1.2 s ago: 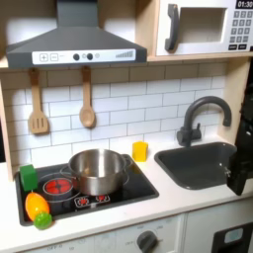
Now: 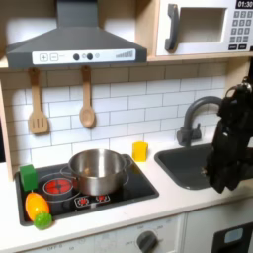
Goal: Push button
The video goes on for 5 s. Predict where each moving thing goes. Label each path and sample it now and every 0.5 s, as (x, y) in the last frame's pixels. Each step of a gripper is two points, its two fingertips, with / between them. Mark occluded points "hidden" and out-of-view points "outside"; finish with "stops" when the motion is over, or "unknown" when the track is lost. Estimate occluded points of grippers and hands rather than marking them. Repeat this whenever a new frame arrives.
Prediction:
gripper: (219, 188)/(226, 185) (198, 181)/(198, 181) (180, 167)/(180, 167) (165, 145)/(165, 145) (155, 125)/(155, 125) (143, 114)/(143, 114) (134, 102)/(134, 102) (127, 89)/(127, 89) (116, 79)/(116, 79) (106, 71)/(106, 71) (98, 67)/(98, 67)

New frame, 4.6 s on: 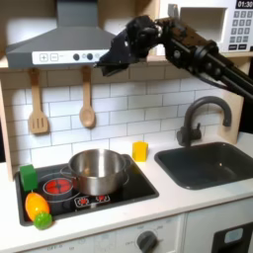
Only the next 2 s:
gripper: (105, 69)/(105, 69) (97, 66)/(97, 66) (94, 61)/(94, 61) (90, 59)/(90, 59) (88, 57)/(88, 57)

